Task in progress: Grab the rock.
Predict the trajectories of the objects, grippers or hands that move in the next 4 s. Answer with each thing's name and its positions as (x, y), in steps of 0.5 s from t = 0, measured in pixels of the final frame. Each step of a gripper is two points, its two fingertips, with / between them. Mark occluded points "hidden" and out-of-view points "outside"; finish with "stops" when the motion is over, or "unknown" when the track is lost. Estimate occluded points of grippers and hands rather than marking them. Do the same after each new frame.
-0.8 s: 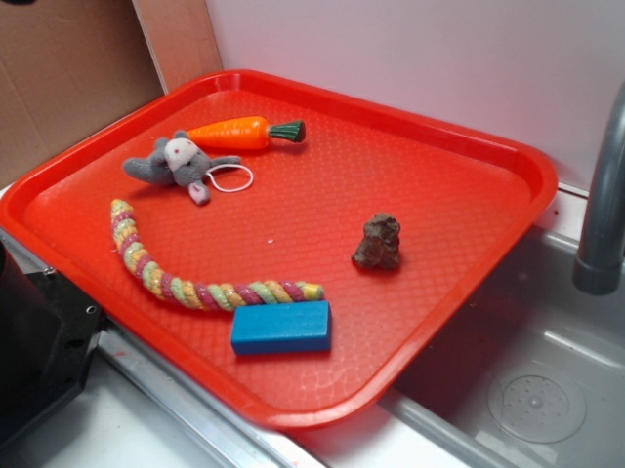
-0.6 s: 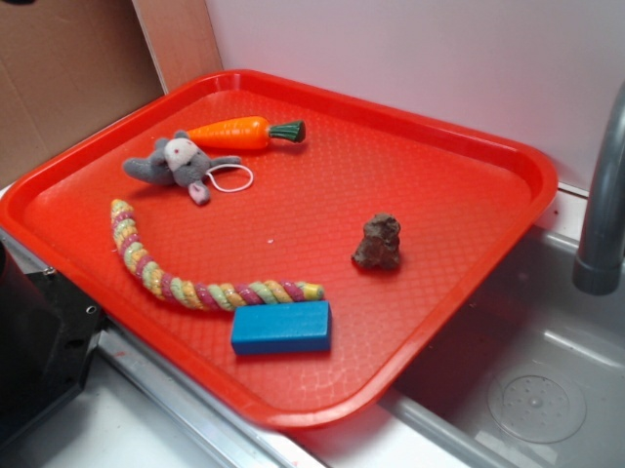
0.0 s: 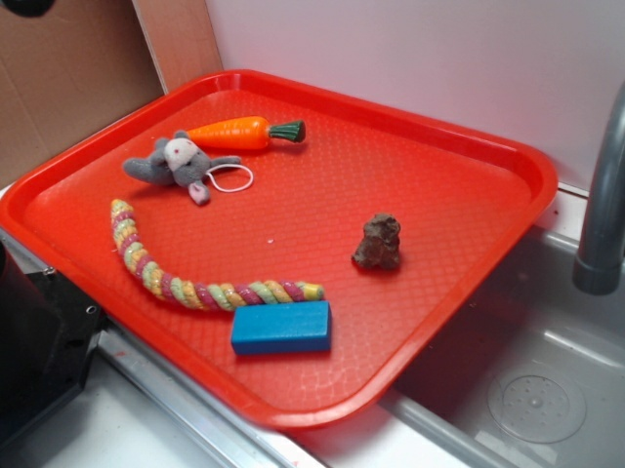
brown rock: (378, 244) (378, 244) (378, 244) (378, 244) (378, 244) (378, 244) (381, 243) (342, 197) (299, 153)
robot's right gripper: outside/(43, 7) outside/(115, 30) (223, 28)/(207, 77) (312, 88)/(286, 143) (355, 167)/(321, 225) (382, 203)/(353, 259) (406, 232)/(381, 281) (390, 239)/(370, 279) (246, 104)/(252, 140)

